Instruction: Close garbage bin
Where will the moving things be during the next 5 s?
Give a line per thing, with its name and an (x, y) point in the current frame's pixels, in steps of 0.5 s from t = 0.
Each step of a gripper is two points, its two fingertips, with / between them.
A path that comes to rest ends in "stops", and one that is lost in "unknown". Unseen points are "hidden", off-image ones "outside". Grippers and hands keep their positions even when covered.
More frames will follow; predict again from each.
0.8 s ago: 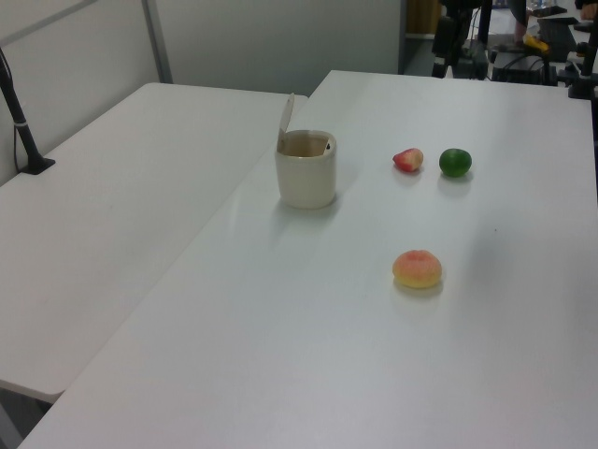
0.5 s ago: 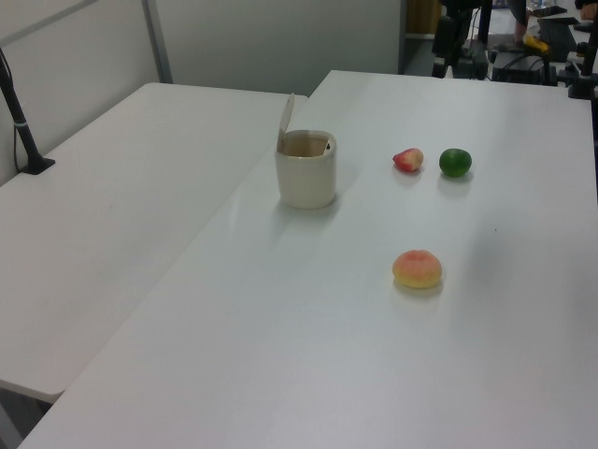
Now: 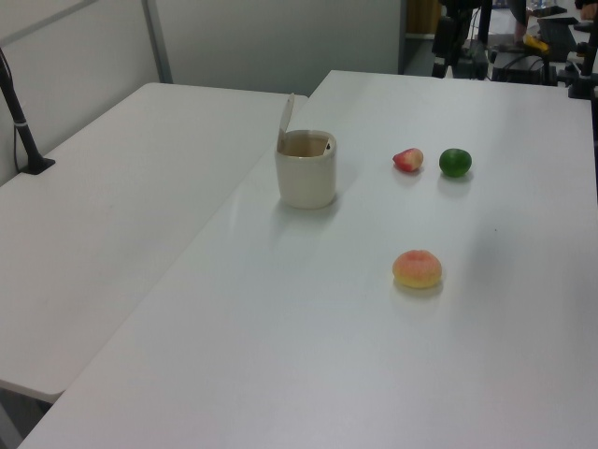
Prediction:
cream garbage bin lid: (286, 121) (286, 121) (286, 121) (286, 121) (286, 121) (286, 121) (286, 121) (286, 121) (286, 121) (288, 122) (296, 129)
gripper: (451, 66)/(437, 77) (450, 66)/(437, 77) (444, 76)/(441, 81) (440, 81)/(440, 81) (415, 81)/(415, 81) (361, 67)/(360, 67) (319, 59)/(319, 59) (289, 65)/(289, 65) (278, 88)/(278, 89) (282, 97)/(282, 97) (296, 119)/(296, 119)

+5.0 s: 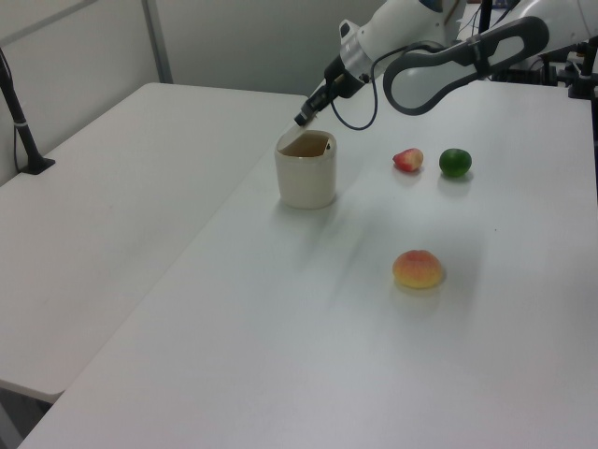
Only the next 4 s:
cream garbage bin lid: (296, 130) (303, 140) (305, 144) stops
gripper: (298, 121)/(298, 121) (317, 132)/(316, 132) (323, 140)/(323, 140) (324, 142)/(324, 142) (331, 128)/(331, 128) (372, 98)/(362, 106) (429, 69)/(411, 80) (469, 49)/(452, 60) (455, 54)/(447, 67)

